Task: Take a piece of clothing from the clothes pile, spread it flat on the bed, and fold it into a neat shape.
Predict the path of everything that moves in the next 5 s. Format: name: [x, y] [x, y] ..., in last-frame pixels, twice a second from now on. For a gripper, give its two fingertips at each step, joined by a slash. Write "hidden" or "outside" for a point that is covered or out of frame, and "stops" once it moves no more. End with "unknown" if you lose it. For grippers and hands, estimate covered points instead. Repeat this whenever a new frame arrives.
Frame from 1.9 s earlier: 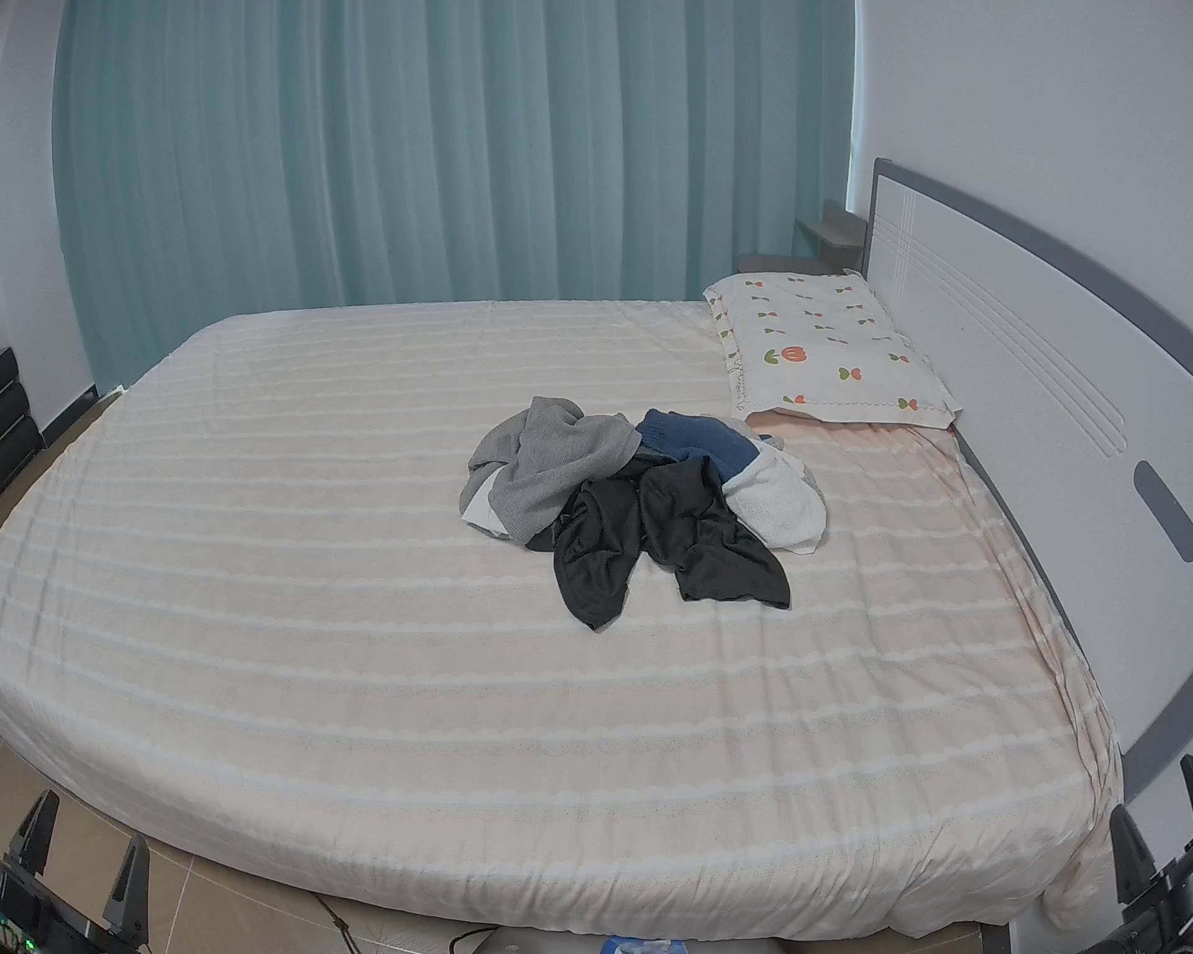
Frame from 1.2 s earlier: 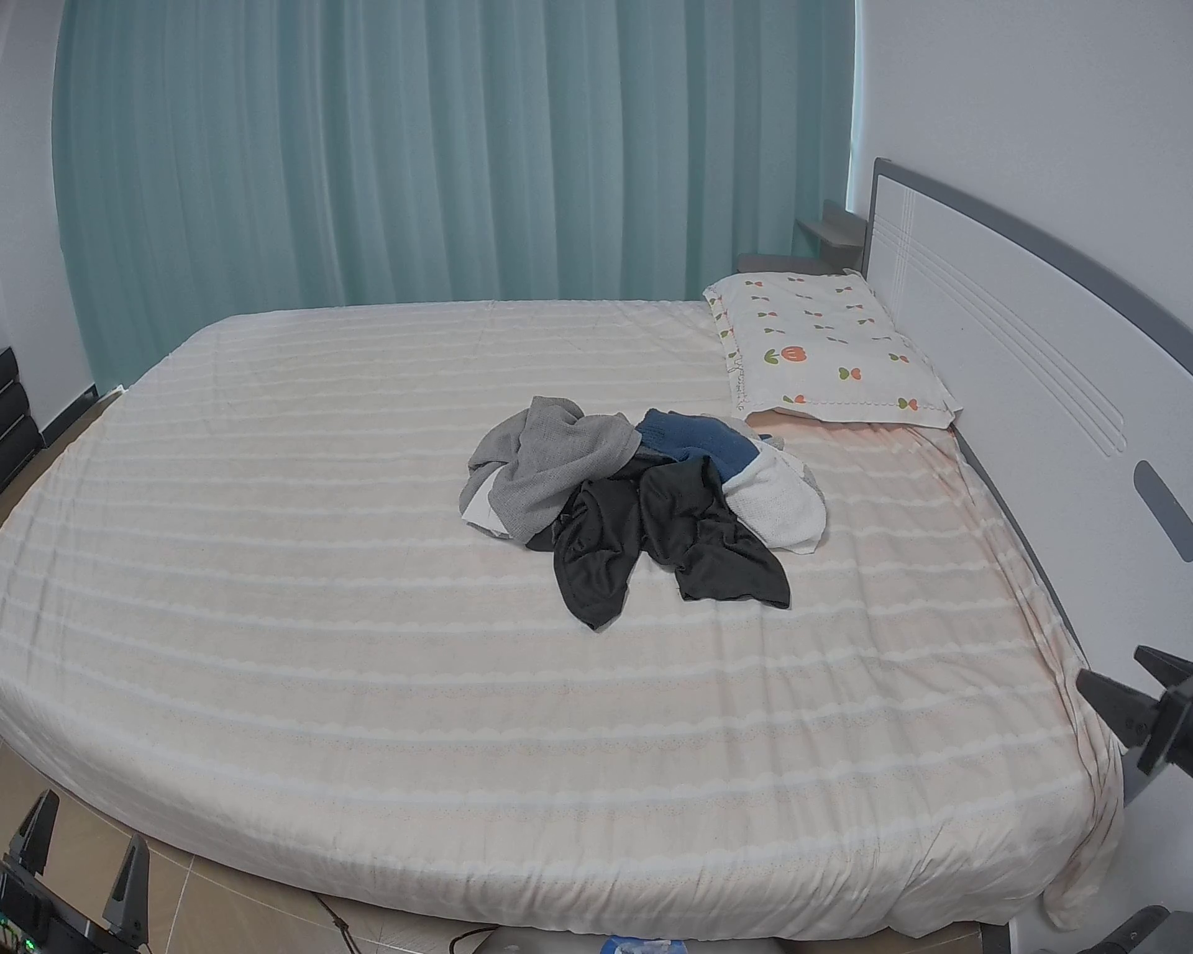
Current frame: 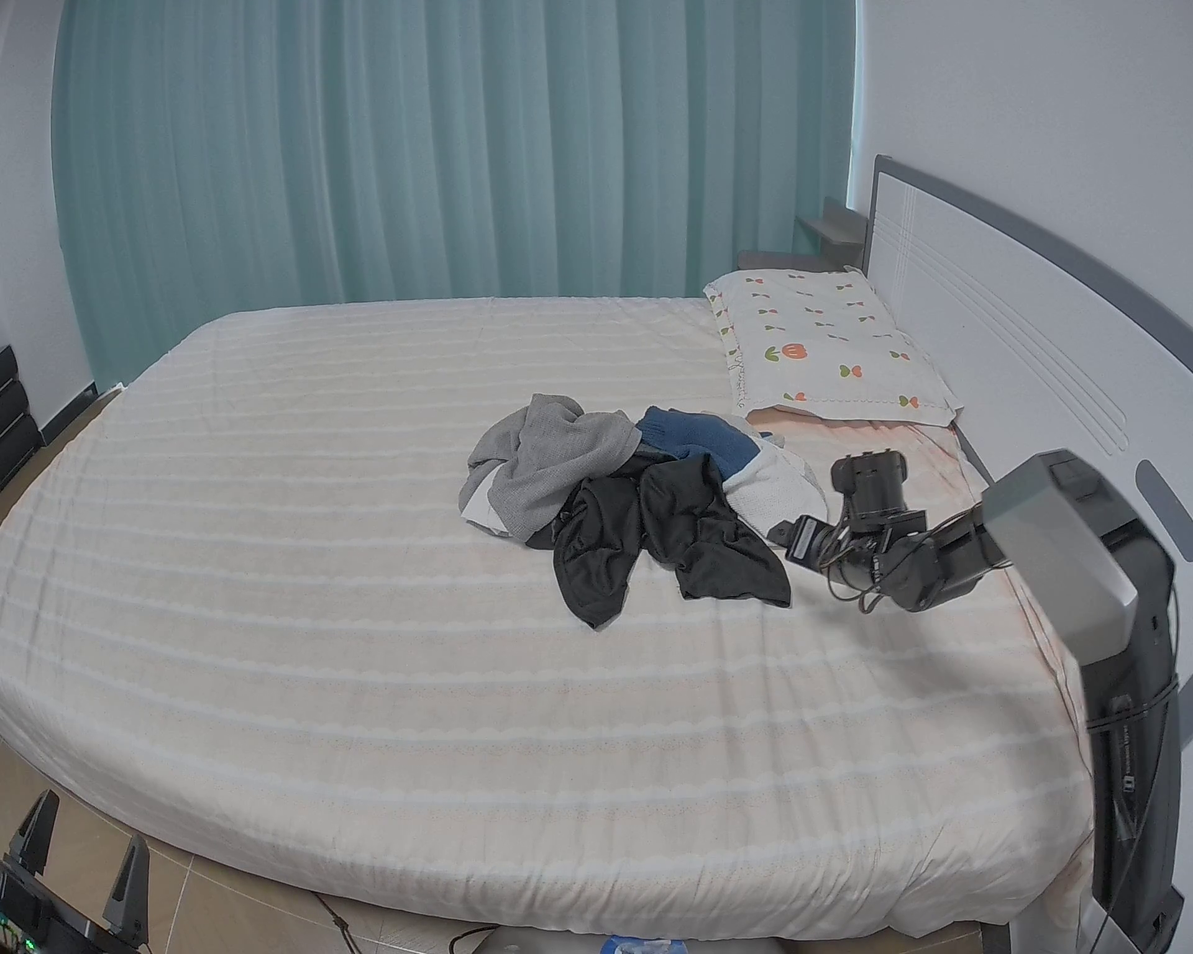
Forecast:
black T-shirt: [662, 537] [662, 537] [662, 537] [660, 535] [663, 544] [682, 568] [705, 596] stops
robot's left gripper: [57, 795]/[140, 839] [57, 795]/[140, 839] [57, 795]/[140, 839] [57, 795]/[140, 839] [57, 795]/[140, 839] [57, 795]/[140, 839] [57, 795]/[140, 839] [57, 795]/[140, 839] [56, 794]/[140, 838] outside/[56, 769] [46, 636]/[118, 674]
robot's right gripper: [766, 535]/[831, 564] [740, 557]/[802, 585] [731, 566]/[788, 590] [760, 564]/[765, 566] [775, 606]/[780, 609] [807, 643]/[812, 646] [850, 643]/[853, 646] [837, 652]/[840, 656] [842, 648]/[845, 651] [852, 640]/[854, 643] [858, 625]/[860, 629]

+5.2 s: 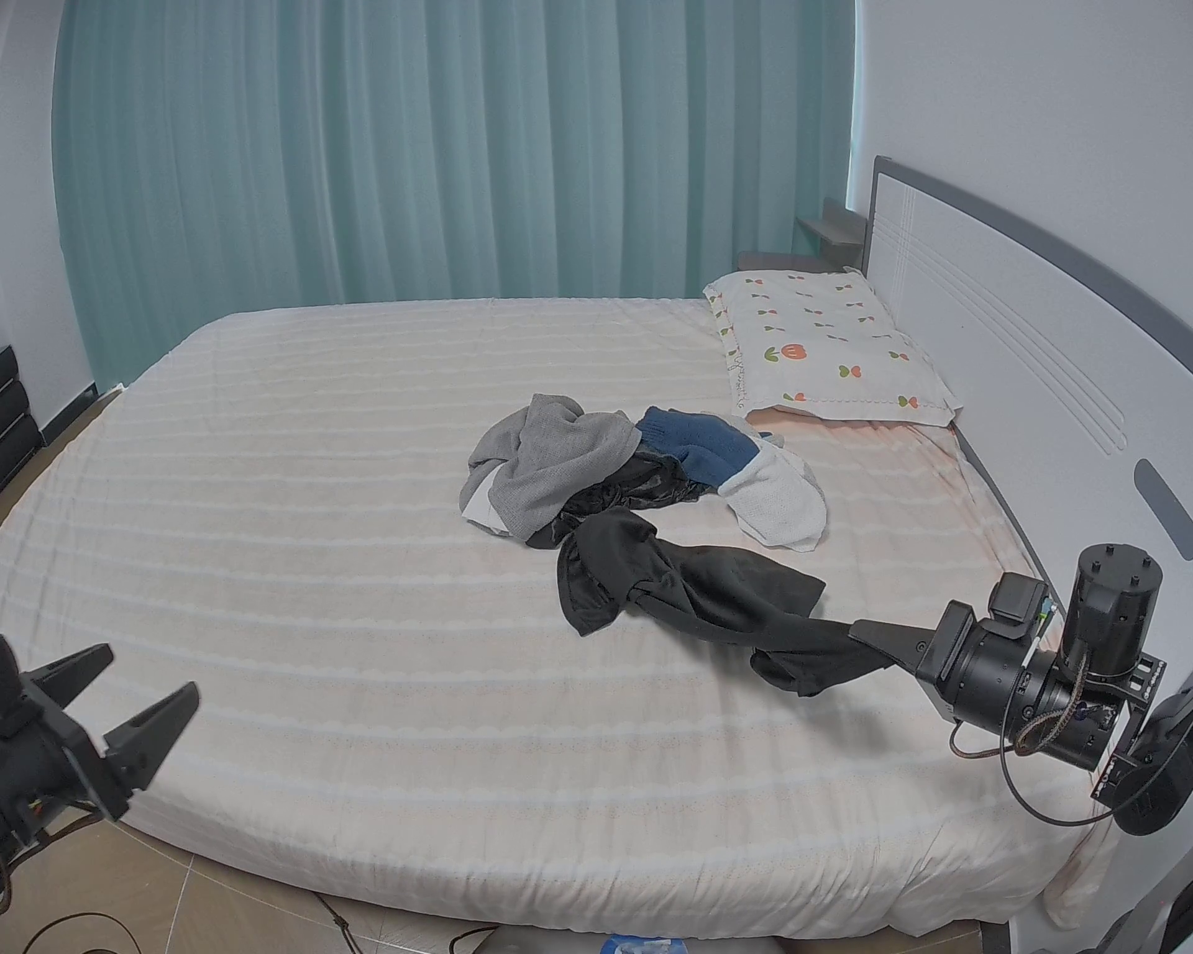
black T-shirt: [708, 602] [716, 580] [737, 576] [732, 585] [720, 598] [748, 600] [776, 603] [758, 621] [735, 622] [700, 635] [668, 655]
robot's left gripper: [136, 657]/[222, 695] [355, 667]/[459, 681] [519, 646]/[627, 651] [555, 652]/[658, 657] [581, 634]/[684, 630] [534, 638]/[626, 626] [564, 651]/[614, 644] [556, 645]/[562, 643] [497, 497]/[503, 493] [477, 555]/[482, 550] [478, 625]/[483, 621]
robot's right gripper: [862, 612]/[865, 616] [891, 513]/[893, 518] [881, 411]/[883, 417] [851, 411]/[854, 417] [842, 431]/[844, 437] [933, 335]/[932, 342] [934, 333]/[934, 340] [902, 372]/[904, 379] [906, 213]/[908, 220] [876, 450]/[879, 455] [865, 552]/[868, 557]

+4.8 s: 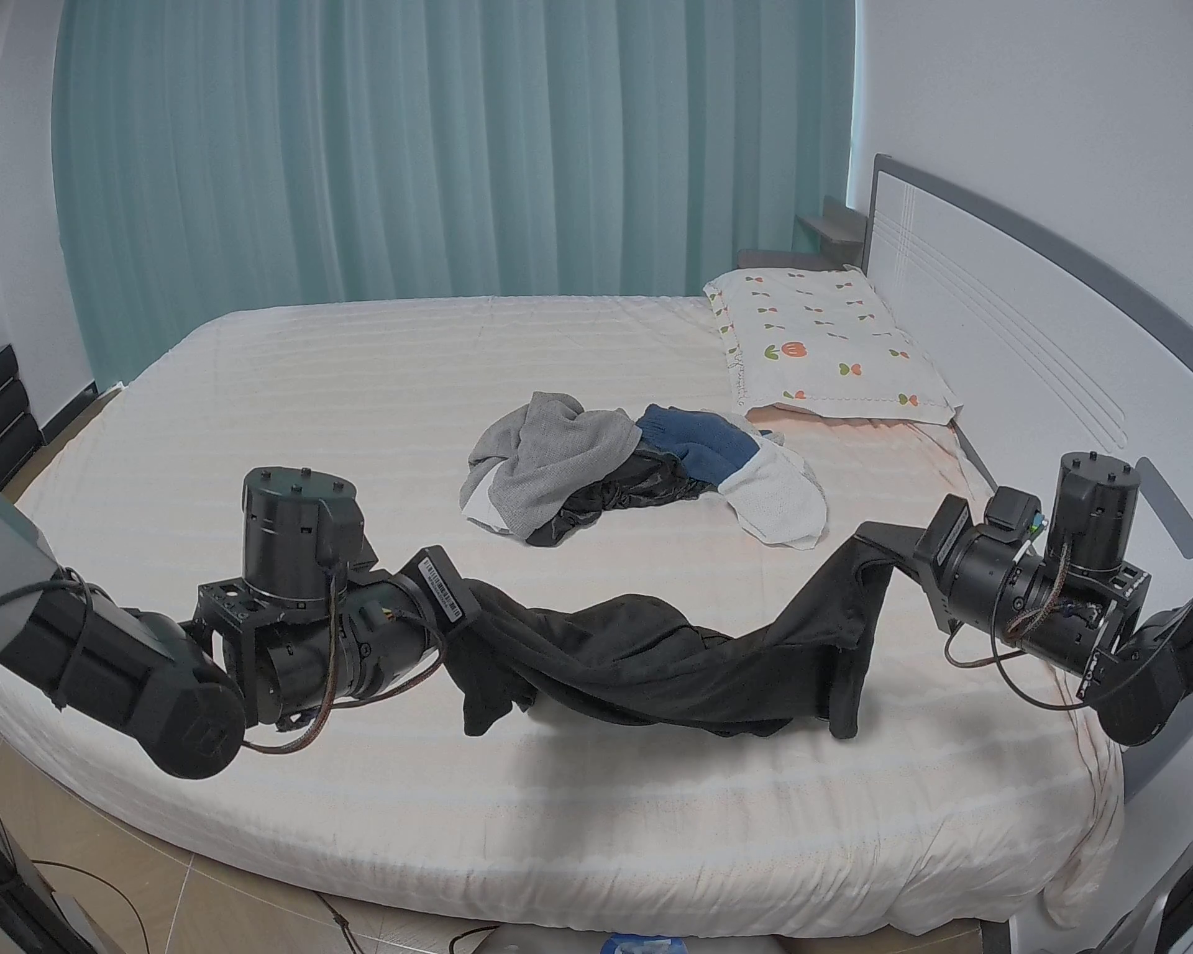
black T-shirt: [675, 654] [658, 656] [652, 654] [667, 647] [678, 624] [678, 617] [671, 604] [667, 606] [666, 610] [671, 606] [677, 600]
robot's left gripper: [477, 604]/[482, 600] [471, 629]/[476, 625] [464, 619]/[468, 614] [446, 595]/[450, 590] [432, 578]/[436, 572] [417, 560]/[420, 554] [406, 549]/[410, 544] [399, 545]/[403, 539] [399, 546]/[403, 541] [414, 568]/[417, 562] [446, 598]/[451, 594]
robot's right gripper: [865, 530]/[867, 536] [868, 560]/[871, 565] [870, 565]/[873, 571] [881, 538]/[885, 543] [893, 477]/[896, 483] [895, 474]/[898, 480] [906, 450]/[908, 456] [906, 453]/[908, 459] [904, 457]/[905, 462] [901, 474]/[903, 479] [915, 458]/[917, 463]

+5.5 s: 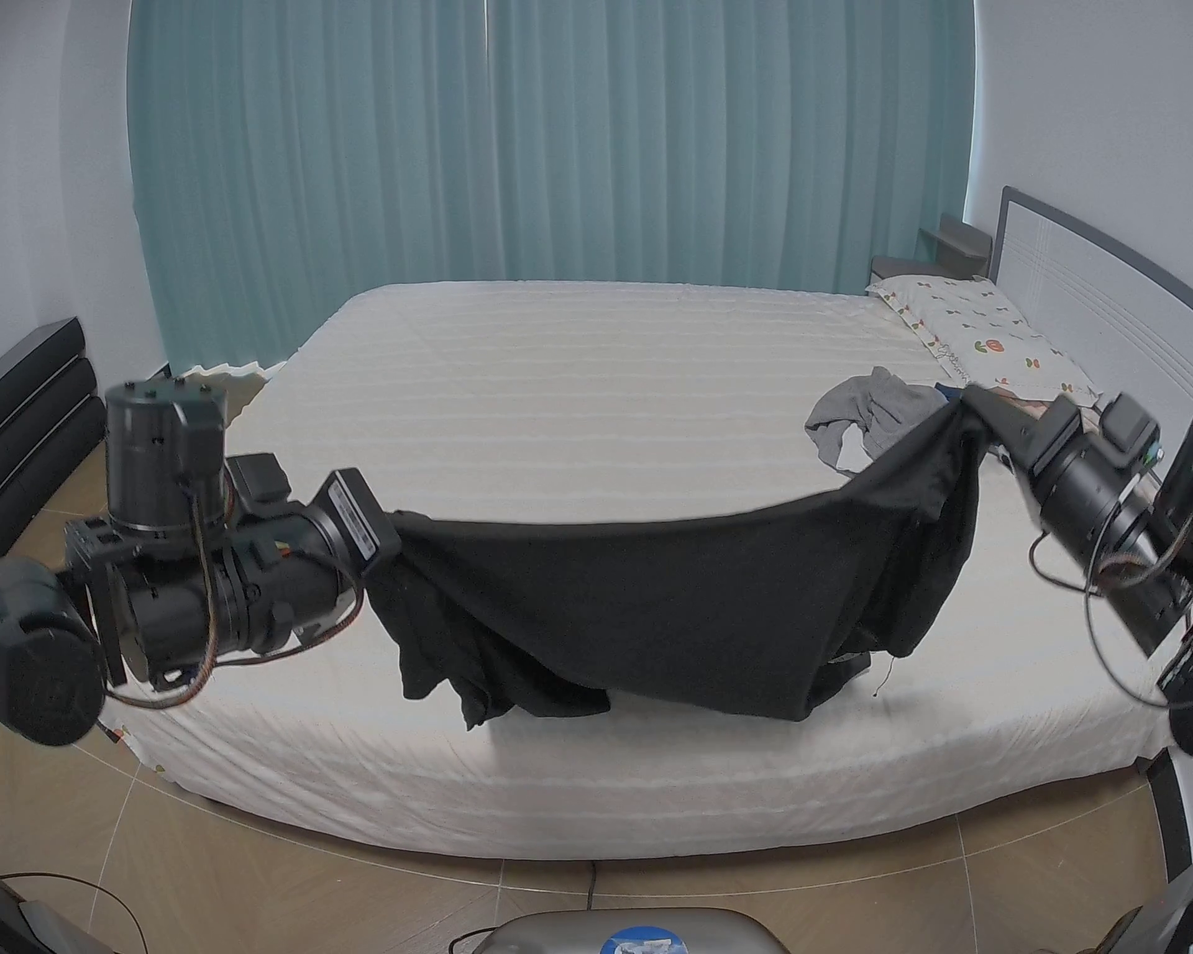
black T-shirt: [684, 594] [686, 453] [689, 505] [670, 594] [662, 656] [657, 668] stops
robot's left gripper: [416, 512]/[422, 507] [404, 369]/[408, 362] [457, 402]/[461, 396] [487, 482]/[490, 477] [471, 576]/[512, 514] [432, 644]/[488, 590] [410, 652]/[476, 601] [384, 691]/[449, 637] [386, 696]/[438, 631] [382, 730]/[434, 668] [384, 739]/[440, 679]
robot's right gripper: [996, 336]/[998, 343] [1038, 123]/[1040, 130] [957, 205]/[960, 210] [875, 344]/[878, 348] [814, 423]/[859, 469] [826, 525]/[873, 563] [839, 579]/[887, 618] [858, 640]/[905, 678] [866, 688]/[908, 735] [856, 717]/[895, 760] [851, 737]/[892, 779]

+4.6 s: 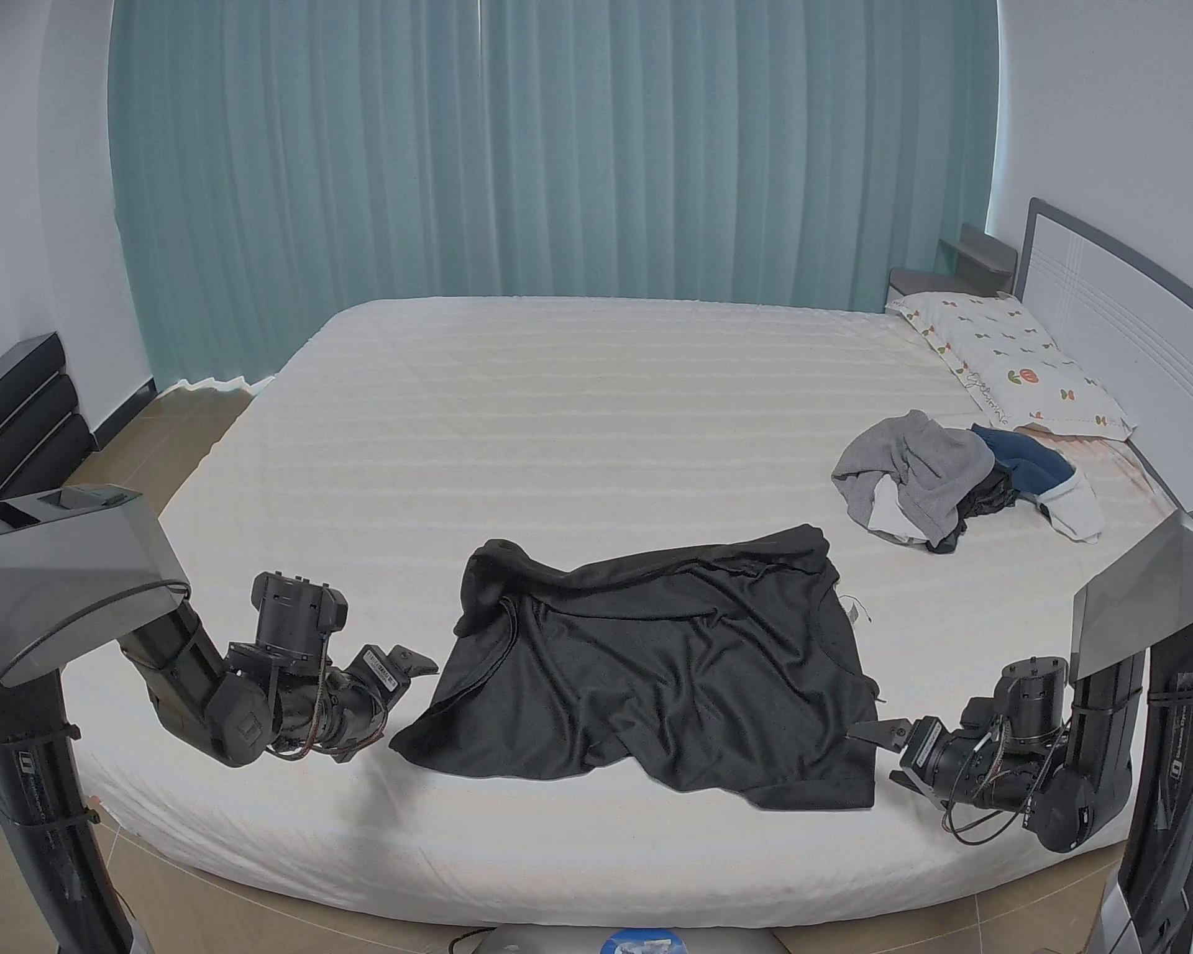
black T-shirt: [656, 671] [656, 671] [656, 647] [657, 646] [657, 644] [653, 641] [649, 637] [639, 615] [639, 619] [639, 619] [647, 631]
robot's left gripper: [382, 736]/[435, 674] [386, 740]/[442, 680] [385, 728]/[445, 673] [396, 722]/[460, 680] [409, 714]/[413, 711] [392, 725]/[395, 723] [370, 682]/[373, 679] [359, 657]/[361, 653] [360, 667]/[363, 663] stops
robot's right gripper: [854, 727]/[894, 770] [851, 737]/[892, 779] [849, 735]/[890, 777] [841, 730]/[882, 771] [858, 692]/[897, 736] [841, 691]/[867, 709] [850, 611]/[852, 613] [828, 547]/[835, 553] [821, 573]/[863, 610] [815, 623]/[860, 658] [827, 663]/[829, 665]

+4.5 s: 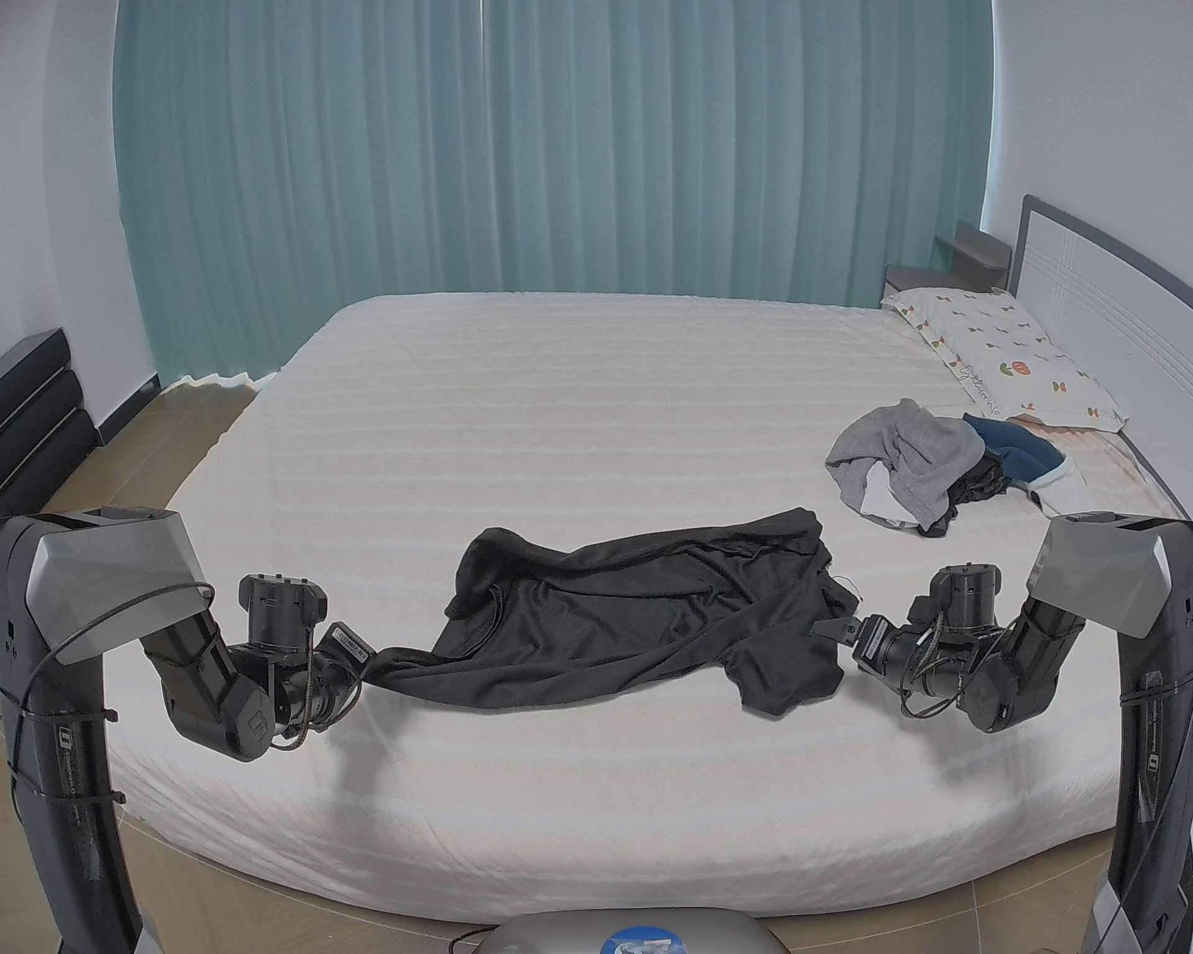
black T-shirt: [639, 619] [647, 631] [655, 644] [671, 678] [675, 693] [669, 697] [669, 697] [669, 697] [669, 697] [665, 695] [652, 685]
robot's left gripper: [361, 668]/[364, 664] [361, 669]/[364, 665] [369, 712]/[372, 708] [377, 792]/[382, 790] [380, 826]/[385, 825] [345, 822]/[425, 796] [374, 718]/[443, 669] [403, 635]/[468, 586] [428, 658]/[480, 624] [427, 568]/[430, 565] [404, 525]/[406, 521]
robot's right gripper: [815, 623]/[860, 658] [827, 663]/[829, 665] [893, 711]/[895, 713] [936, 763]/[939, 764] [942, 795]/[945, 795] [914, 752]/[962, 774] [894, 699]/[926, 747] [883, 727]/[914, 770] [880, 742]/[911, 785] stops

